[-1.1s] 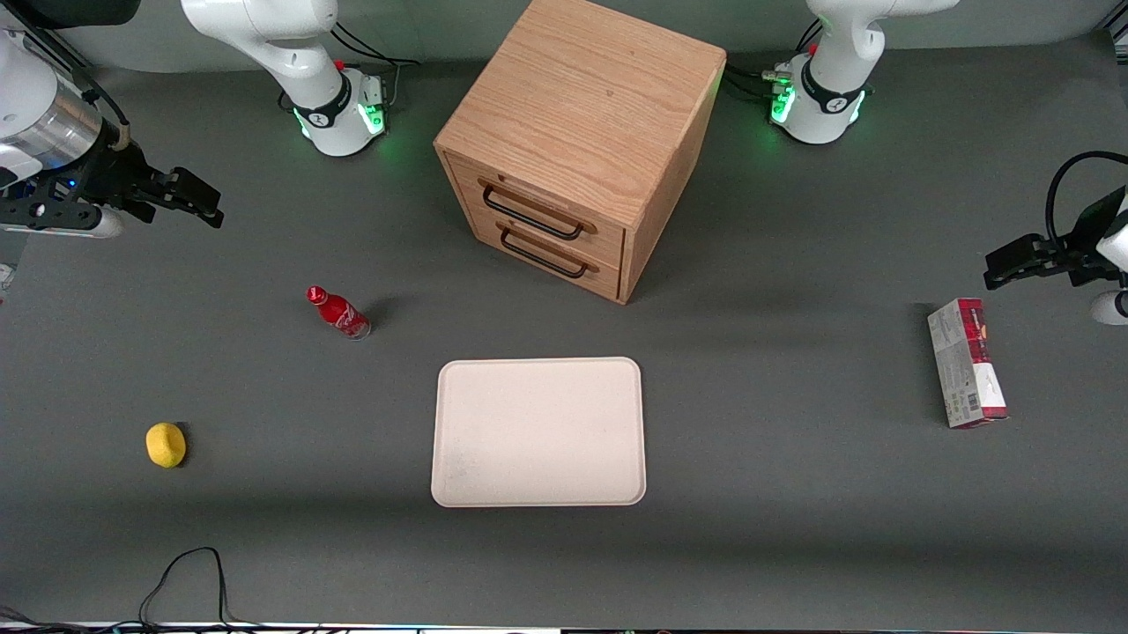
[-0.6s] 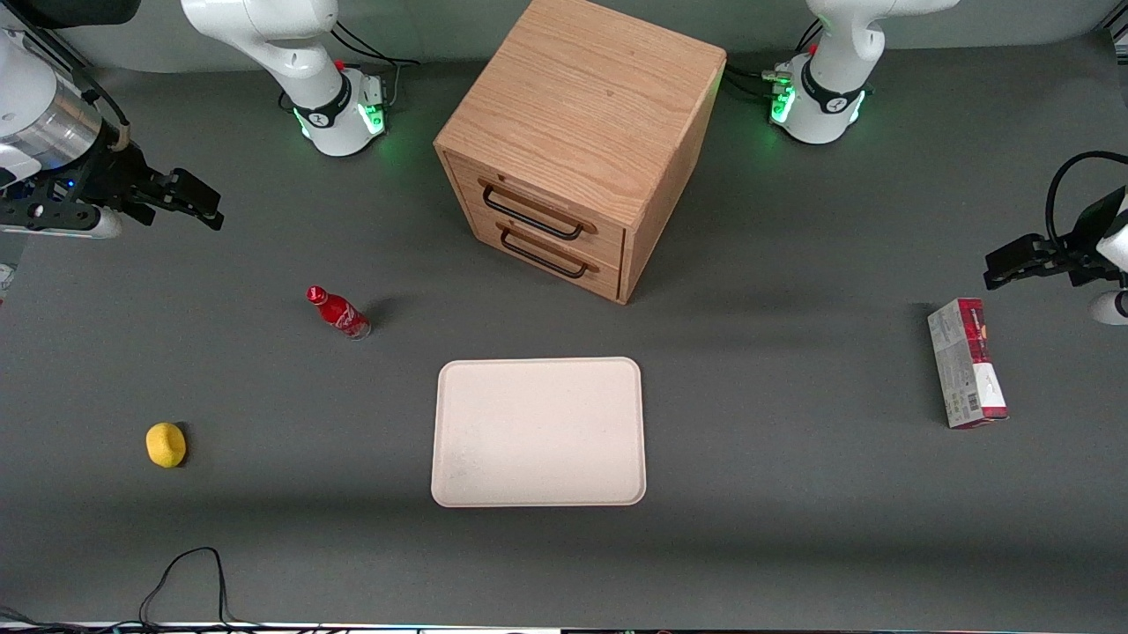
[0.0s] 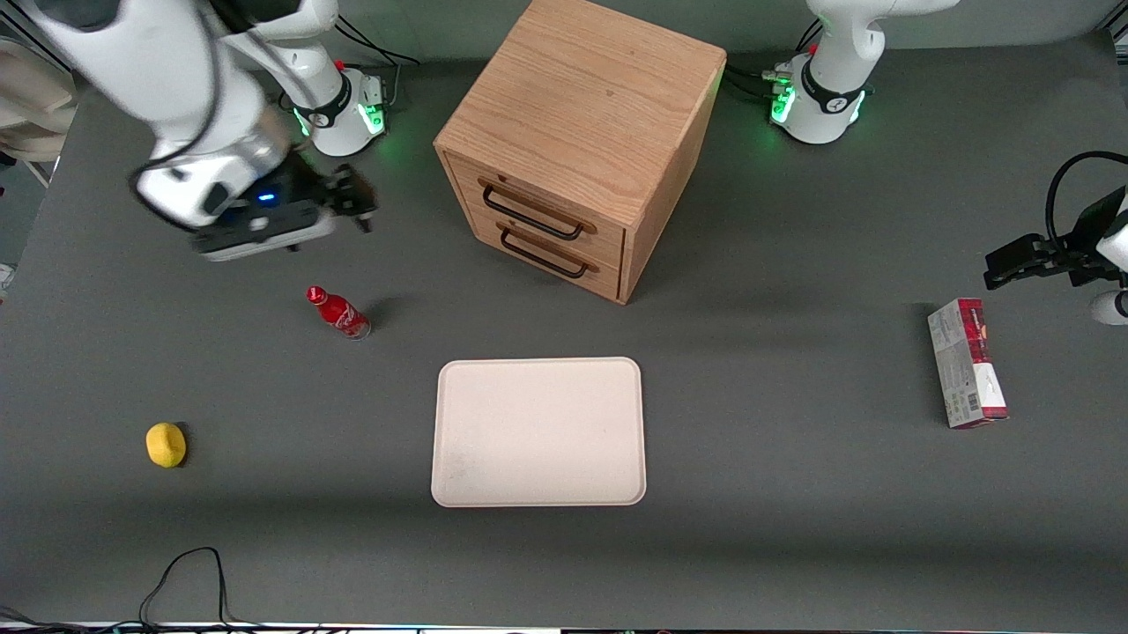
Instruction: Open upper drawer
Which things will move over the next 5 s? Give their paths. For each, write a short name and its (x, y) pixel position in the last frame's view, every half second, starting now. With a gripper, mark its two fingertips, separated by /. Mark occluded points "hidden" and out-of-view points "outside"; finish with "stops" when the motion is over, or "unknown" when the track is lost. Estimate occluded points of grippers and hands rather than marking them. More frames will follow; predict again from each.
wooden upper drawer with black handle: (571, 143) (571, 143) (571, 143) (571, 143) (571, 143) (571, 143) (568, 149) (546, 188) (513, 245) (502, 264) (492, 280)
gripper: (296, 245)/(364, 228) (451, 207)/(503, 168) (490, 237)/(522, 186) (498, 248)/(525, 197) (503, 257)/(528, 206) (508, 267)/(532, 218) (512, 273)/(535, 225) (481, 322)/(507, 274) (431, 373)/(463, 325) (418, 392)/(452, 344) (385, 421)/(425, 372)

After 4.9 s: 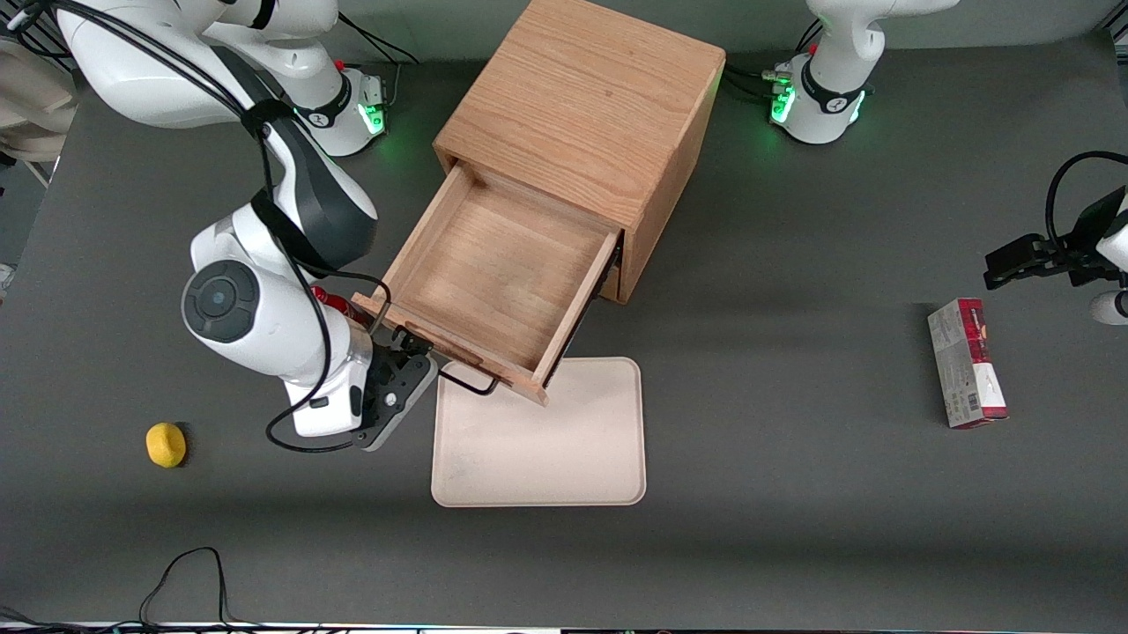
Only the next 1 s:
gripper: (388, 419)/(427, 370) (329, 429)/(380, 381) (199, 336)/(262, 309)

